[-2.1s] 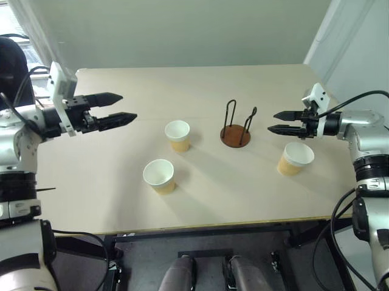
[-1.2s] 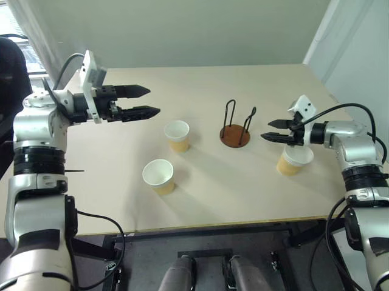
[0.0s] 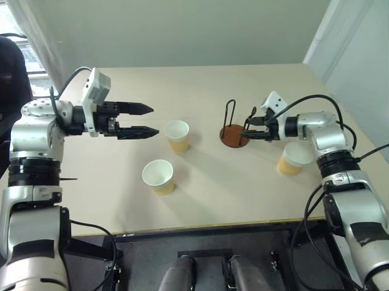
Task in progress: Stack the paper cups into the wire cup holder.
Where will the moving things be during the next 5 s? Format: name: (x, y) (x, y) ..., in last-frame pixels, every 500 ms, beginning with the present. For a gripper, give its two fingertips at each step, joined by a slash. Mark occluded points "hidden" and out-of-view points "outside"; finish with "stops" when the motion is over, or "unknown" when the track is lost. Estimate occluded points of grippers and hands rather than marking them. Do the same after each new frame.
wire cup holder with wooden base: (236, 127) (234, 126) (234, 129) (231, 138) (225, 145) (220, 150) stops
left gripper: (154, 110)/(159, 132) (153, 110)/(159, 131) (152, 110)/(158, 130) (151, 111)/(156, 130) (150, 111)/(156, 130) (149, 111)/(155, 131) (149, 112)/(154, 132) (151, 111)/(157, 132) (158, 113)/(163, 135) (169, 123)/(169, 147) (169, 123)/(169, 147)
right gripper: (246, 121)/(240, 134) (238, 122)/(234, 131) (238, 127)/(237, 130) (238, 135)/(237, 138) (234, 141)/(232, 145) (231, 145)/(229, 149) (231, 144)/(231, 150) (243, 133)/(245, 147) (267, 124)/(270, 145) (296, 142)/(300, 166) (296, 152)/(303, 173)

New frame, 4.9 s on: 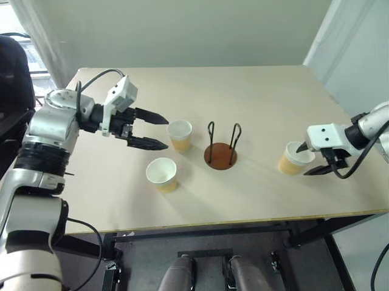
tan and white paper cup: (295, 159) (293, 157) (292, 156) (278, 139) (259, 113) (244, 111) (230, 109) (229, 121) (226, 132) (224, 143) (224, 143)
left gripper: (169, 123)/(169, 147) (168, 124)/(168, 148) (167, 125)/(167, 149) (163, 126)/(163, 149) (160, 127)/(160, 150) (163, 126)/(163, 149) (165, 125)/(165, 148) (164, 124)/(164, 147) (163, 124)/(163, 147) (162, 123)/(162, 146) (162, 121)/(159, 145)
right gripper: (296, 152)/(303, 175) (298, 153)/(302, 168) (300, 154)/(301, 161) (287, 139)/(287, 143) (269, 114)/(269, 119) (255, 112)/(256, 117) (241, 110)/(242, 116) (239, 105)/(239, 119) (235, 94)/(236, 118) (232, 82)/(233, 117) (246, 90)/(244, 120)

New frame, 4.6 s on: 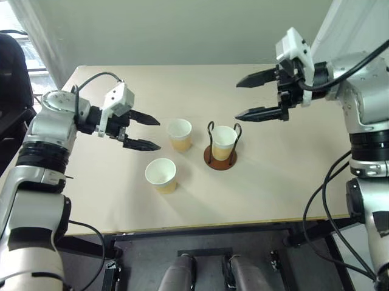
tan and white paper cup: (178, 136) (178, 136) (178, 136) (178, 136) (178, 136) (177, 134) (170, 133) (172, 117) (178, 103) (206, 92) (212, 103)
left gripper: (160, 124)/(161, 148) (162, 120)/(159, 145) (164, 116)/(156, 141) (170, 120)/(160, 144) (172, 125)/(160, 148) (172, 130)/(159, 152) (163, 136)/(159, 142) (164, 122)/(161, 127) (170, 108)/(168, 112) (196, 98)/(194, 102) (201, 107)/(199, 111)
right gripper: (236, 86)/(235, 118) (248, 91)/(246, 121) (261, 95)/(258, 124) (263, 95)/(260, 124) (264, 94)/(261, 123) (265, 94)/(261, 123) (269, 95)/(264, 124) (280, 98)/(276, 126) (288, 102)/(285, 130) (283, 111)/(285, 139) (280, 112)/(284, 140)

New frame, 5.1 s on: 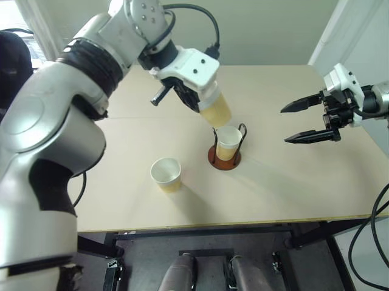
tan and white paper cup: (212, 105) (216, 106) (219, 109) (220, 115) (223, 127) (225, 140) stops
left gripper: (201, 109)/(199, 113) (205, 109)/(203, 113) (208, 110)/(205, 114) (209, 114)/(206, 117) (215, 116)/(202, 124) (212, 106)/(186, 125) (180, 110)/(157, 135) (153, 147)/(122, 168) (154, 164)/(123, 183) (159, 174)/(128, 191) (165, 175)/(142, 188)
right gripper: (280, 112)/(284, 140) (280, 113)/(284, 142) (281, 114)/(284, 143) (282, 116)/(286, 145) (285, 118)/(287, 147) (286, 123)/(290, 152) (283, 125)/(288, 155) (277, 122)/(283, 152) (275, 121)/(282, 152) stops

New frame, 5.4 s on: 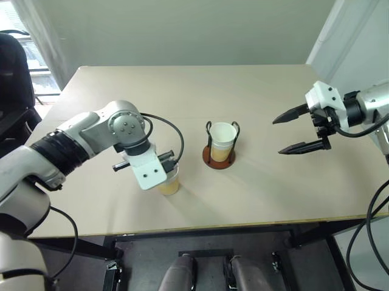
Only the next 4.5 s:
tan and white paper cup: (165, 177) (170, 156) (192, 100) (205, 96) (217, 101) (223, 114) (226, 130) (226, 136) (223, 136) (219, 133)
left gripper: (156, 179)/(153, 182) (162, 162)/(159, 165) (187, 108)/(185, 112) (200, 105)/(198, 108) (211, 110)/(209, 113) (218, 117)/(212, 123) (222, 122)/(211, 133) (203, 113)/(192, 133) (145, 92)/(154, 114) (117, 89)/(135, 102)
right gripper: (272, 123)/(278, 152) (268, 116)/(272, 144) (271, 110)/(275, 139) (278, 111)/(282, 140) (281, 111)/(286, 139) (282, 111)/(286, 140) (282, 112)/(287, 141) (284, 109)/(287, 137) (288, 101)/(286, 127) (290, 98)/(282, 121)

